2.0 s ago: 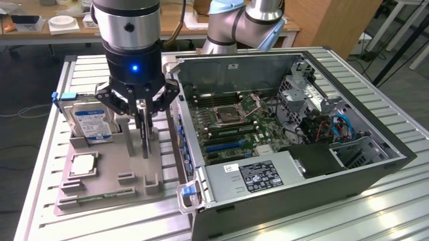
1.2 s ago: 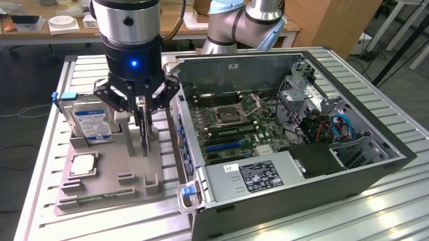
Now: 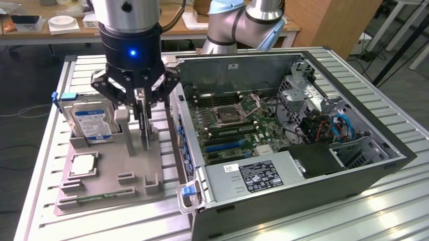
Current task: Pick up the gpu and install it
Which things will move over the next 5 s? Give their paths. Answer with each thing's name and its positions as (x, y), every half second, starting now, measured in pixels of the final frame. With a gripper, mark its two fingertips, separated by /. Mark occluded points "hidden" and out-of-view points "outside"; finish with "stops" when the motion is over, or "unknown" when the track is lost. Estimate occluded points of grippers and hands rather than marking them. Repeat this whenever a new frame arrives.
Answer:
graphics card: (143, 116) (143, 113) (143, 110) (142, 105) (142, 100) (141, 97) (144, 96) (150, 95) (157, 95) (164, 94) (170, 94)
gripper: (148, 116)/(139, 117) (148, 112)/(138, 114) (148, 109)/(138, 110) (147, 104)/(137, 105) (146, 100)/(137, 101) (146, 96)/(136, 97) (146, 96)/(136, 97) (148, 96)/(139, 97) (155, 95)/(145, 96) (163, 95)/(153, 95) (173, 94)/(164, 94)

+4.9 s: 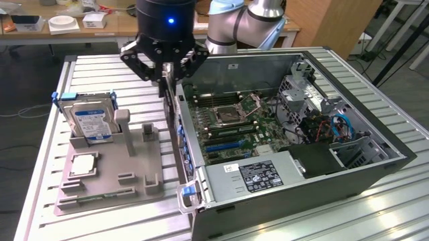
graphics card: (170, 94) (173, 93) (177, 92) (183, 91) (188, 91) (195, 90) (203, 89) (210, 87) (218, 86) (225, 85) (231, 84)
gripper: (171, 94)/(162, 95) (176, 93)/(167, 94) (178, 92)/(169, 93) (183, 92)/(174, 92) (188, 91)/(180, 92) (195, 91)/(187, 91) (202, 90)/(193, 91) (209, 90)/(200, 90) (216, 89)/(208, 90) (224, 88)/(216, 89) (231, 87)/(224, 88)

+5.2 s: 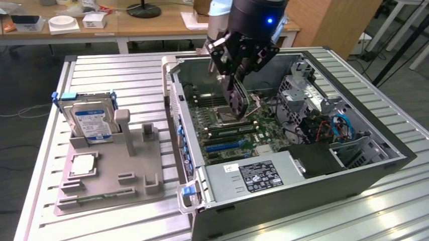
graphics card: (234, 84) (240, 82) (246, 81) stops
gripper: (234, 87)/(227, 88) (242, 86)/(235, 87) (249, 86)/(242, 87) stops

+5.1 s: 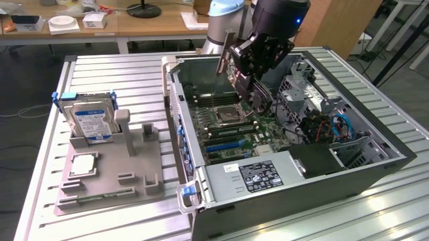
gripper: (251, 86)/(245, 88) (252, 86)/(246, 88) (252, 86)/(247, 88) (253, 86)/(248, 88) (254, 86)/(249, 89) (254, 86)/(250, 89) (255, 86)/(251, 89) (256, 86)/(252, 90) (256, 86)/(253, 90) stops

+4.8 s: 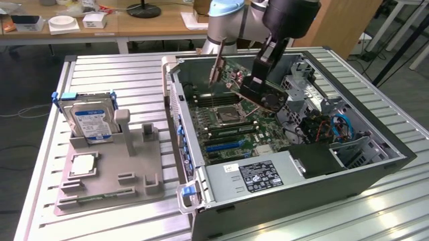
graphics card: (247, 84) (248, 84) (249, 85) (249, 85) (250, 86) (251, 87) (252, 88) (253, 88) stops
gripper: (257, 86)/(254, 90) (258, 86)/(255, 91) (258, 87)/(256, 91) (258, 87)/(257, 91) (260, 87)/(259, 92) (262, 88)/(261, 93) (262, 89)/(262, 94) (264, 89)/(264, 94) stops

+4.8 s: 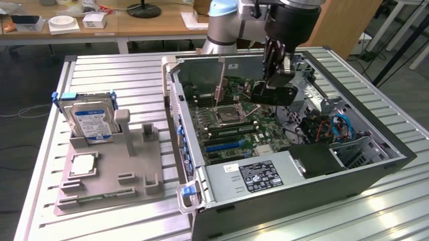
graphics card: (254, 90) (254, 91) (254, 92) (254, 93) (254, 93) (254, 93) (253, 94) (253, 95) (252, 97) (250, 99) (249, 101)
gripper: (264, 90)/(266, 95) (264, 90)/(266, 95) (264, 90)/(266, 96) (263, 91)/(266, 96) (263, 91)/(266, 96) (263, 91)/(266, 97) (263, 91)/(266, 97) (262, 92)/(265, 97) (261, 94)/(264, 100) (260, 97)/(263, 102) (259, 98)/(262, 103)

